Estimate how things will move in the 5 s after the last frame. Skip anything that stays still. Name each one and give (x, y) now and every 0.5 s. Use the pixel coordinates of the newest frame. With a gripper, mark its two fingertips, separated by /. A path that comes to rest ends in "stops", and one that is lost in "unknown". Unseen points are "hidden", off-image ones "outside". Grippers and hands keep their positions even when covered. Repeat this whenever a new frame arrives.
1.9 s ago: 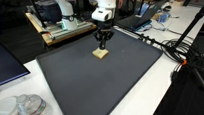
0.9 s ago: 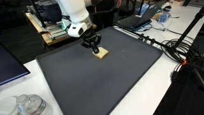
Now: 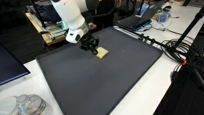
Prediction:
gripper: (93, 52)/(95, 51) (93, 51)/(95, 50) (93, 54)/(96, 53) (93, 58)/(95, 57) (94, 60)/(96, 59) (94, 60)/(95, 59) (91, 58)/(92, 56) (90, 53)/(92, 52) (91, 46)/(94, 45) (95, 36)/(97, 35) (100, 30)/(102, 28)

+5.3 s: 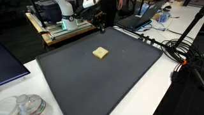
gripper: (101, 31)/(103, 30) (100, 32)/(102, 31) (101, 34)/(102, 33) (98, 38)/(100, 37) (100, 43)/(101, 42) (99, 47)/(101, 46) (100, 49)/(101, 48) stops

